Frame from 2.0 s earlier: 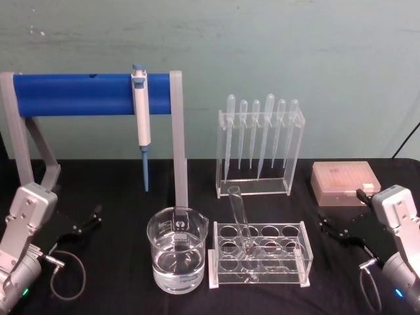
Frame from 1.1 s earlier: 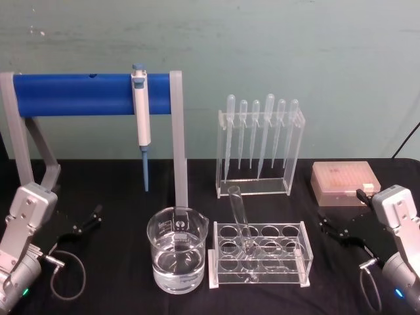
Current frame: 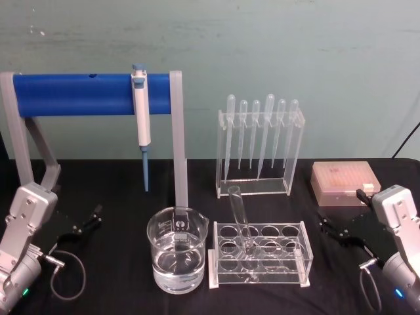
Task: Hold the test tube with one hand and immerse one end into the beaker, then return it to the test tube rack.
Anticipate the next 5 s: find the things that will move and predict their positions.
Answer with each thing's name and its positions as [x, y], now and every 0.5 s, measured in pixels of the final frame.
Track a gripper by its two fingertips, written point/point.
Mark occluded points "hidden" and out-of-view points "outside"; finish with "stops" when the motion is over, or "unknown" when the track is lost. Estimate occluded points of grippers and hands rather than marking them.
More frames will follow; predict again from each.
clear glass test tube: [243, 234] [243, 234] [243, 234] [243, 234] [243, 234] [243, 234] [243, 234] [243, 234] [244, 233] [248, 223] [257, 199]
robot's right gripper: [321, 214]/[358, 194] [321, 214]/[358, 194] [321, 214]/[358, 194] [321, 214]/[358, 194] [326, 216]/[364, 195] [308, 232]/[347, 204] [232, 227]/[265, 195] [211, 218]/[239, 190] [222, 206]/[237, 192] [227, 202]/[235, 195] [247, 164]/[256, 158]

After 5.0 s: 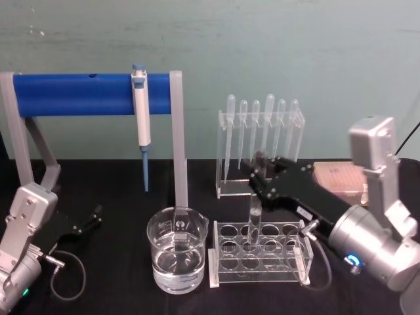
clear glass test tube: [257, 199] [264, 186] [230, 166] [184, 173] [178, 204] [178, 215] [178, 220] stops
robot's right gripper: [247, 164]/[256, 158] [256, 152]/[265, 146] [216, 130]/[226, 123] [168, 139]/[177, 132] [163, 173]/[172, 166] [163, 191]/[172, 184] stops

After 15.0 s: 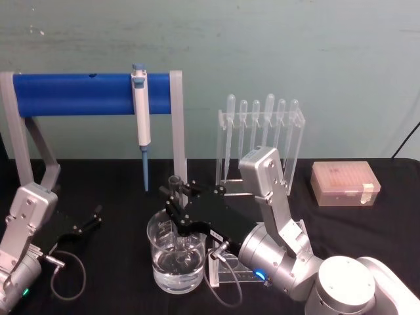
clear glass test tube: [178, 220] [178, 205] [197, 173] [243, 146] [252, 173] [258, 196] [256, 203] [255, 212] [254, 221] [253, 227] [249, 229]
robot's right gripper: [164, 192]/[173, 185] [164, 180]/[173, 173] [168, 129]/[178, 122] [230, 109]/[241, 102] [249, 146]/[259, 141] [249, 163]/[258, 158] [247, 170]/[256, 165] [247, 180]/[256, 175] [245, 190]/[254, 185] [244, 197]/[253, 191] [231, 201]/[257, 184]

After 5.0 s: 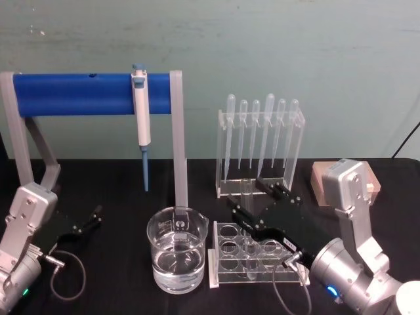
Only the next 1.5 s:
robot's right gripper: [231, 201]/[257, 184] [269, 160]/[313, 141] [322, 178]/[367, 167] [323, 194]/[366, 178]

